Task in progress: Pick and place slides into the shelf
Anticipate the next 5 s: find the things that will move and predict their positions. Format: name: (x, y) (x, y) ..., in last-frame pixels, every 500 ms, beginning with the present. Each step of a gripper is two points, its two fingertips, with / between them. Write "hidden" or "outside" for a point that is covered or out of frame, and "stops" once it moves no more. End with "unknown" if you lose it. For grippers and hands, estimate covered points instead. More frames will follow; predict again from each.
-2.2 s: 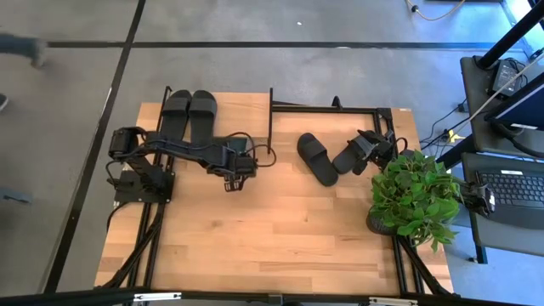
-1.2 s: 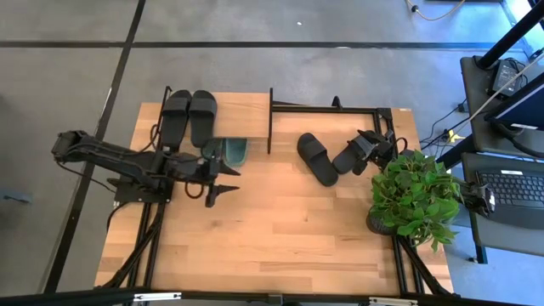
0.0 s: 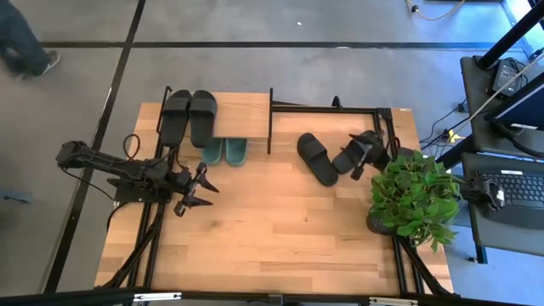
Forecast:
black slide sandal: (317, 159) (317, 159) (317, 159) (317, 159) (317, 159) (317, 159) (317, 159) (316, 158) (311, 154) (306, 149) (301, 139)
right gripper: (348, 134)/(340, 147) (337, 137)/(332, 152) (325, 140)/(324, 157) (318, 141)/(320, 160) (321, 140)/(320, 159) (322, 137)/(316, 158) (320, 139)/(314, 159) (318, 142)/(312, 158) (313, 141)/(308, 152) (308, 139)/(305, 147) (302, 132)/(300, 136)

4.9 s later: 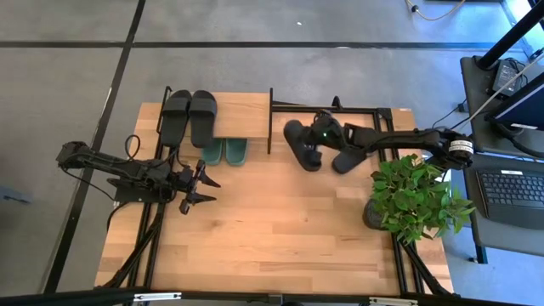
black slide sandal: (303, 145) (293, 114) (269, 103) (245, 110) (244, 113) (242, 116) stops
right gripper: (303, 139)/(302, 143) (295, 105)/(294, 110) (270, 95)/(269, 100) (246, 103)/(246, 108) (245, 106)/(244, 111) (243, 108)/(243, 113) stops

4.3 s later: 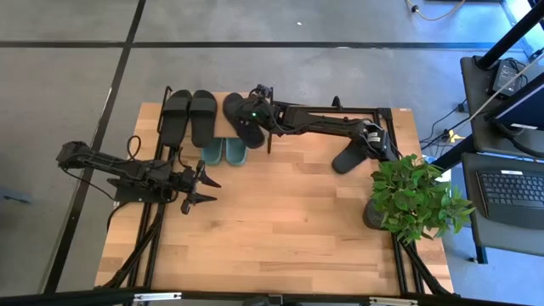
right gripper: (241, 112)/(241, 117) (241, 111)/(241, 116) (241, 110)/(241, 116) (241, 110)/(241, 115) (241, 108)/(239, 116) (240, 105)/(235, 119) (251, 110)/(244, 125) (283, 117)/(277, 129) (314, 123)/(308, 133) (325, 123)/(318, 133) (326, 122)/(320, 132)

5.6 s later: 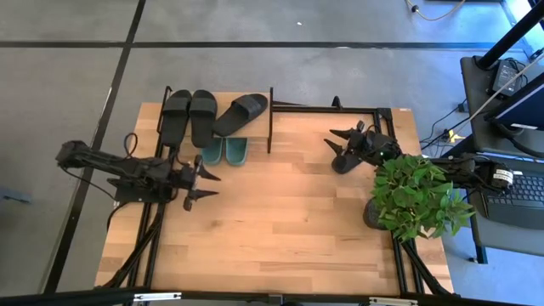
left gripper: (221, 179)/(219, 193) (219, 163)/(226, 174) (216, 140)/(231, 155) (216, 134)/(228, 149) (217, 128)/(225, 143) (217, 123)/(224, 138) (218, 122)/(224, 135) (218, 124)/(224, 134) (220, 126)/(223, 132) (221, 127)/(223, 130) (221, 123)/(223, 126)

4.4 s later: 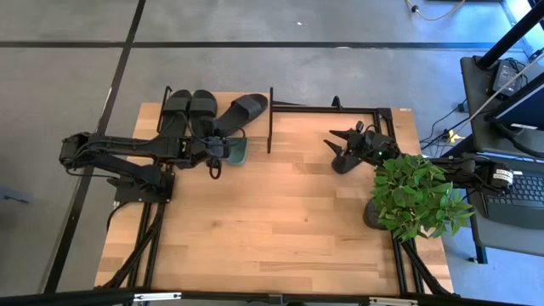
black slide sandal: (240, 115) (238, 109) (236, 103) (234, 97) (229, 109) (227, 116) stops
left gripper: (221, 128)/(223, 131) (221, 124)/(223, 127) (221, 120)/(223, 124) (221, 116)/(223, 120) (222, 127)/(224, 131) (222, 133)/(224, 136) (222, 134)/(223, 138) (221, 132)/(223, 139) (221, 127)/(223, 142) (221, 125)/(225, 142) (223, 121)/(233, 138)

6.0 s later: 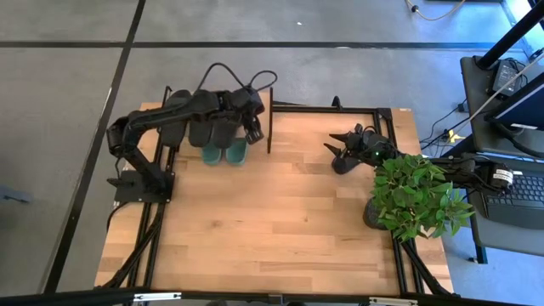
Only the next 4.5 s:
left gripper: (234, 115)/(251, 120) (234, 114)/(251, 117) (236, 116)/(248, 118) (236, 118)/(245, 119) (235, 118)/(244, 119) (242, 114)/(249, 118) (252, 108)/(258, 117) (240, 125)/(244, 137) (221, 149)/(224, 162) (215, 156)/(217, 169)

